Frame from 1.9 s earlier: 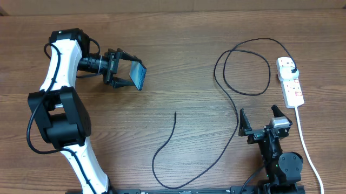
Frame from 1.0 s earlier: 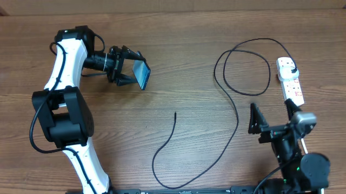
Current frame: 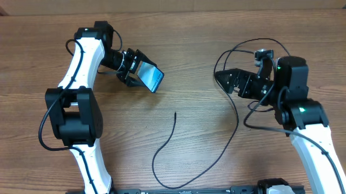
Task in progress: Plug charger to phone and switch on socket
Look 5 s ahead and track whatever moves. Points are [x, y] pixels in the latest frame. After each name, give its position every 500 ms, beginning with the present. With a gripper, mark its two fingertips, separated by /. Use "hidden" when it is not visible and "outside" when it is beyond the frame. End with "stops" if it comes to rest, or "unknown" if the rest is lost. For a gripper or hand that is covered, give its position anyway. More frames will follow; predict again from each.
blue-screen smartphone: [150, 77] [160, 77] [170, 80] [181, 86] [190, 90] [198, 92] [201, 92] stops
robot's left gripper: [147, 83]/[155, 66] [155, 83]/[165, 66] [167, 87]/[177, 71] [177, 93]/[187, 76] [188, 98]/[197, 81] [197, 99]/[206, 82] [200, 100]/[209, 82] stops
robot's right gripper: [216, 75]/[234, 79] [212, 75]/[226, 87] [205, 83]/[220, 96] [192, 89]/[211, 97] [193, 87]/[213, 97] [197, 86]/[214, 95] [203, 88]/[213, 94] [205, 92]/[210, 95] [205, 92]/[209, 94] stops

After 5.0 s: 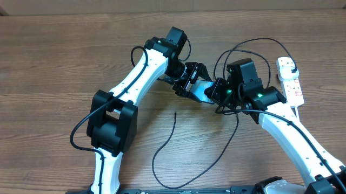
blue-screen smartphone: [203, 92] [205, 93] [208, 91] [209, 87] [208, 81] [203, 75] [197, 73] [198, 72] [200, 72] [201, 71] [204, 70]
robot's left gripper: [201, 99]/[210, 81] [198, 101]/[210, 77] [179, 86]/[193, 62] [166, 76]/[175, 53] [157, 72]/[161, 49] [154, 86]/[152, 63] [153, 82]/[153, 60] [162, 77]/[164, 54] [169, 77]/[172, 53] [181, 72]/[185, 48] [189, 72]/[195, 48]
robot's right gripper: [207, 93]/[207, 93] [209, 93]/[209, 93] [212, 91]/[212, 91] [214, 88]/[214, 88] [213, 81]/[213, 81] [210, 76]/[210, 76] [202, 74]/[202, 74] [204, 73]/[204, 73] [206, 72]/[206, 72] [207, 73]/[207, 73] [210, 72]/[210, 72]

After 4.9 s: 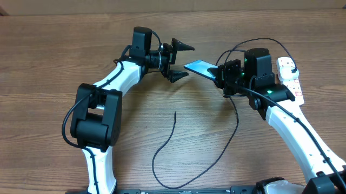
blue-screen smartphone: [204, 71] [205, 70] [209, 69] stops
robot's left gripper: [188, 72]/[193, 48] [197, 76]/[203, 52] [204, 78]/[210, 54] [206, 76]/[212, 51] [208, 73]/[214, 49] [208, 72]/[213, 50] [209, 70]/[213, 53] [209, 68]/[213, 54] [211, 68]/[214, 57] stops
robot's right gripper: [209, 72]/[209, 72] [210, 71]/[210, 71] [211, 71]/[211, 71] stops

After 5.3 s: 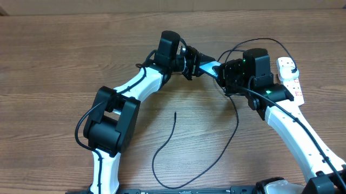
blue-screen smartphone: [211, 69] [211, 69] [210, 69] [203, 66] [196, 64] [170, 61] [139, 59] [124, 57] stops
robot's left gripper: [212, 66]/[214, 59] [213, 64]/[213, 60] [213, 63]/[213, 61] [213, 63]/[213, 62] [203, 58]/[204, 58] [162, 47]/[162, 47] [145, 47]/[145, 46] [132, 44]/[132, 44] stops
robot's right gripper: [214, 70]/[214, 70] [214, 70]/[214, 70] [213, 68]/[214, 72] [211, 58]/[213, 81] [207, 58]/[211, 83] [207, 58]/[212, 80] [202, 56]/[214, 75] [185, 76]/[209, 88] [170, 104]/[196, 110] [166, 115]/[191, 121] [166, 119]/[190, 124]

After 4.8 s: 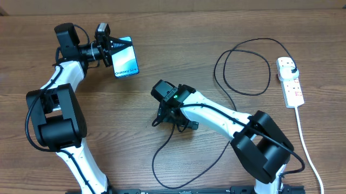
blue-screen smartphone: [124, 57] [124, 57] [124, 57] [124, 57] [127, 57] [129, 54] [129, 43] [126, 31] [125, 25] [129, 25] [135, 26]
black charger cable: [232, 102] [232, 102] [232, 102] [232, 102] [232, 98] [232, 94] [231, 92] [229, 89] stops
robot's left gripper: [131, 44]/[131, 44] [131, 44]/[131, 44] [131, 44]/[131, 44] [131, 44]/[131, 44] [135, 45]/[135, 44] [136, 42]/[136, 41] [131, 29]/[131, 28] [126, 15]/[126, 15] [124, 9]/[124, 9] [130, 9]/[129, 9] [136, 10]/[136, 10]
robot's right gripper: [166, 118]/[190, 123] [167, 120]/[187, 123] [174, 119]/[180, 120] [177, 120]/[177, 120] [183, 105]/[183, 105] [172, 85]/[172, 85] [162, 75]/[162, 75] [157, 63]/[157, 63] [151, 59]/[151, 59] [149, 59]/[149, 59] [148, 58]/[148, 58]

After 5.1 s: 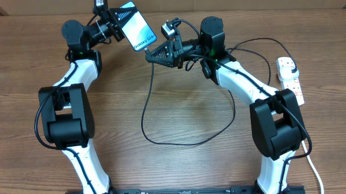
blue-screen smartphone: [136, 26] [136, 27] [136, 27] [136, 28] [136, 29] [136, 29] [136, 29] [135, 32] [135, 35] [134, 38] [134, 39]
robot's left gripper: [136, 11]/[136, 10] [137, 11]/[136, 11] [137, 12]/[137, 12] [137, 13]/[137, 12] [137, 13]/[137, 13] [137, 13]/[137, 13] [138, 14]/[137, 13] [138, 14]/[138, 14] [139, 17]/[139, 17] [139, 22]/[139, 22] [139, 23]/[139, 23]
robot's right gripper: [148, 58]/[148, 58] [148, 58]/[148, 58] [148, 57]/[148, 57] [148, 57]/[148, 57] [148, 57]/[148, 57] [148, 57]/[148, 57] [147, 57]/[147, 57] [147, 57]/[147, 57] [146, 54]/[147, 57] [152, 41]/[156, 54] [178, 58]/[190, 76]

